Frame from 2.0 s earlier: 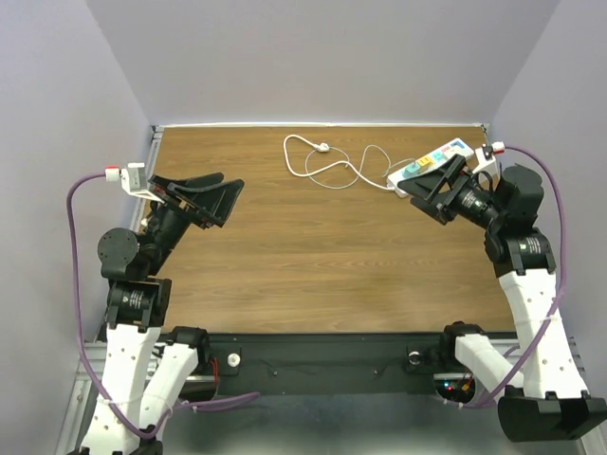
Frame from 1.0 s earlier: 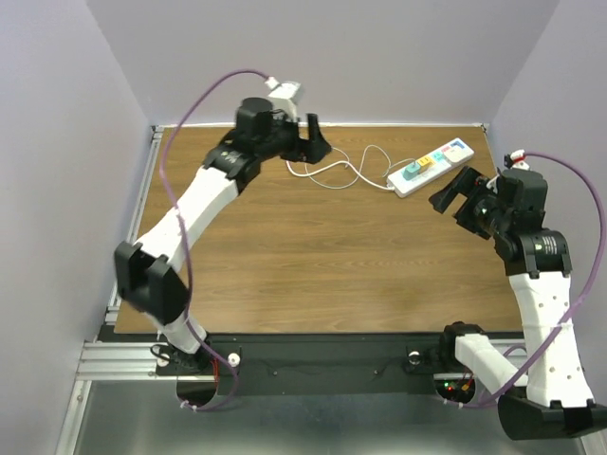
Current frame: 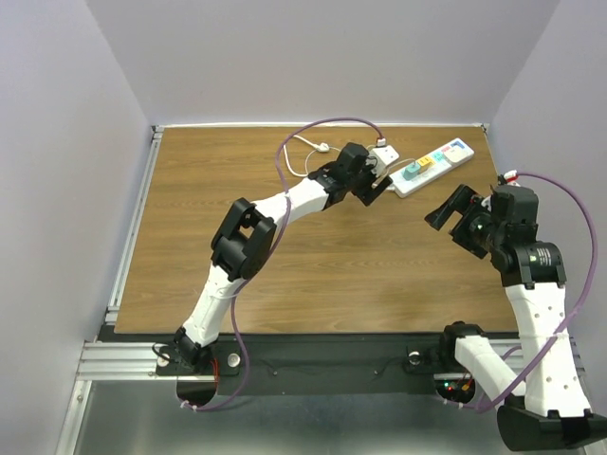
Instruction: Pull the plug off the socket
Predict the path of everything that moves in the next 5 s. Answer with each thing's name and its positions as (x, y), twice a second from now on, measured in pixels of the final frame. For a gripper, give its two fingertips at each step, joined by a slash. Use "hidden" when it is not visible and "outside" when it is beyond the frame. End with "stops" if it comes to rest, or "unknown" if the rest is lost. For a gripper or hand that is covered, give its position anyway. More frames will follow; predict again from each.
white power strip: (431, 168) (431, 168) (431, 168) (431, 168) (431, 168) (410, 181) (371, 205) (316, 248) stops
white plug adapter: (455, 155) (455, 155) (455, 155) hidden hidden hidden hidden hidden hidden (334, 227) (334, 227)
yellow plug: (424, 162) (424, 162) (424, 162) (424, 162) (424, 162) (404, 177) (366, 203) (309, 251) stops
teal charger plug with cable: (412, 170) (412, 170) (412, 170) (412, 170) (412, 170) (393, 185) (358, 213) (302, 263) (297, 266) stops
robot's left gripper: (360, 172)/(377, 192) (367, 161)/(383, 179) (321, 138)/(345, 150) (271, 167)/(299, 174) (259, 178)/(286, 184) (262, 185)/(289, 191) (256, 193)/(283, 200) (238, 202)/(266, 208) (228, 207)/(261, 210) (295, 192)/(314, 198) (316, 213)/(316, 213)
robot's right gripper: (427, 216)/(455, 234) (426, 217)/(453, 236) (443, 142)/(466, 166) (442, 156)/(460, 178) (430, 154)/(447, 176) (416, 164)/(434, 184) (363, 202)/(382, 216) (298, 258)/(322, 269) (293, 227)/(319, 246) (346, 201)/(375, 218) (346, 212)/(373, 223)

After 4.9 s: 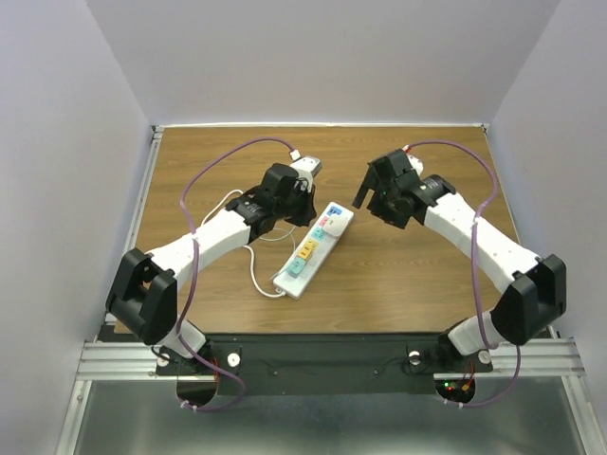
white plug adapter: (334, 227) (334, 227) (334, 227) (334, 227) (334, 227) (334, 224) (337, 224) (332, 221) (330, 220) (344, 202) (388, 197)
robot's left gripper: (315, 214)/(315, 214) (315, 218)/(315, 218) (311, 219)/(311, 219) (317, 230)/(317, 230) (317, 240)/(317, 240) (319, 240)/(319, 240) (323, 242)/(323, 242) stops
robot's right gripper: (357, 205)/(385, 218) (328, 214)/(353, 224) (323, 220)/(347, 231) (324, 222)/(347, 234) (325, 225)/(343, 235) (325, 225)/(340, 234) (335, 222)/(337, 224) (322, 215)/(330, 221) (321, 220)/(325, 223) (330, 204)/(334, 207) (373, 191)/(376, 195)

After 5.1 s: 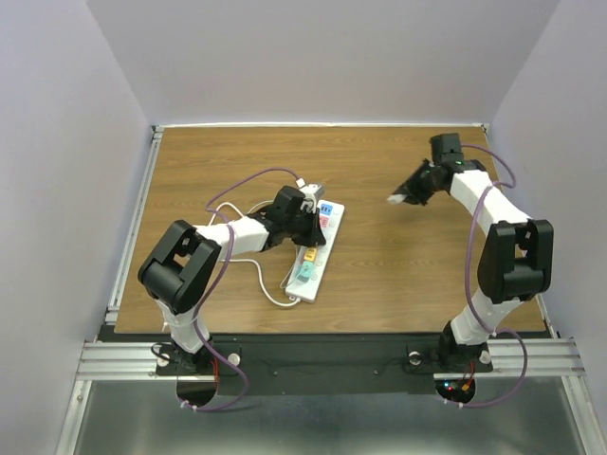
white power strip: (315, 251) (315, 251) (315, 251) (315, 251) (315, 251) (315, 251) (312, 253) (325, 228) (357, 213) stops
white plug adapter: (397, 197) (435, 226) (437, 229) (435, 228) hidden hidden hidden hidden (435, 228) stops
yellow plug: (310, 255) (310, 255) (310, 255) (310, 255) (310, 255) (310, 255) (311, 257) (324, 232) (351, 214) stops
teal charger plug with cable: (305, 271) (305, 271) (305, 271) (305, 271) (305, 271) (305, 271) (305, 272) (317, 245) (344, 226) stops
robot's left gripper: (324, 241)/(324, 241) (329, 216)/(329, 216) (323, 221)/(323, 221) (311, 215)/(311, 215) (285, 225)/(285, 225) (279, 238)/(279, 238) (279, 243)/(279, 243) (286, 247)/(286, 247) (316, 228)/(316, 228) (333, 234)/(333, 234) (342, 246)/(342, 246)
robot's right gripper: (394, 194)/(397, 198) (443, 224)/(447, 227) (440, 220)/(457, 230) (377, 205)/(397, 213) (308, 242)/(331, 248) (296, 246)/(317, 252) (304, 258)/(312, 260) (325, 224)/(333, 228) (347, 215)/(354, 219) stops

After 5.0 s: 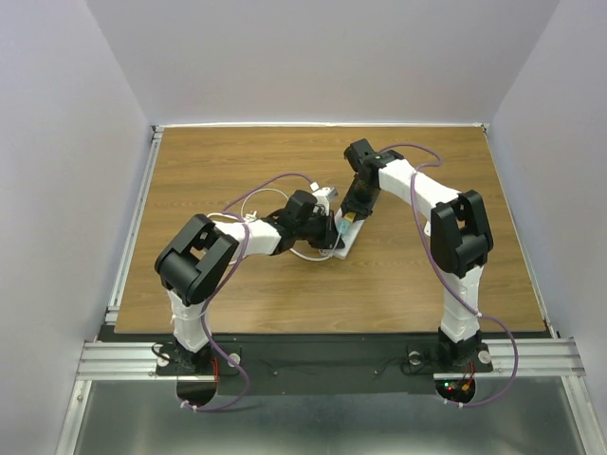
yellow plug: (350, 215) (354, 214) (366, 202) (429, 228) (432, 242) (426, 244) stops
robot's right gripper: (343, 218)/(351, 222) (347, 216)/(355, 220) (356, 196)/(364, 200) (428, 231)/(436, 235) (432, 243)/(441, 247) (419, 226)/(440, 235) (373, 204)/(393, 218) (337, 214)/(357, 227) (337, 225)/(346, 230) (337, 225)/(345, 229) (338, 216)/(346, 221)

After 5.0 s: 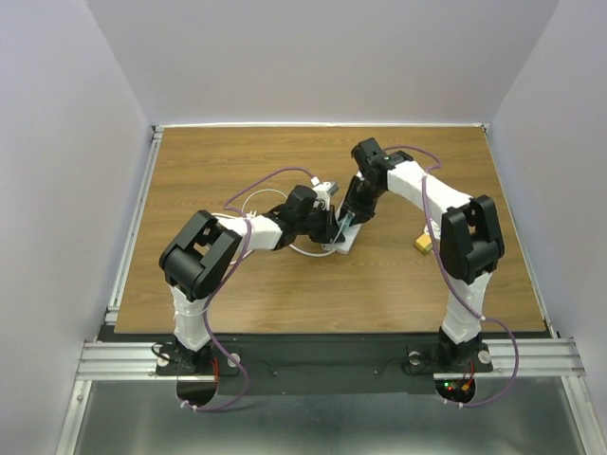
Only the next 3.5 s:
teal charger plug with cable: (349, 218) (353, 200) (394, 244) (416, 260) (426, 264) (420, 259) stops
robot's left gripper: (343, 239)/(343, 239) (339, 237)/(339, 237) (331, 222)/(331, 222) (331, 166)/(331, 166) (303, 165)/(308, 166) (285, 161)/(301, 163) (277, 159)/(293, 161) (269, 162)/(285, 164)
robot's right gripper: (338, 219)/(347, 224) (348, 198)/(357, 203) (390, 242)/(399, 246) (414, 261)/(424, 265) (414, 256)/(444, 265) (413, 188)/(446, 204) (448, 183)/(480, 198) (466, 168)/(495, 183)

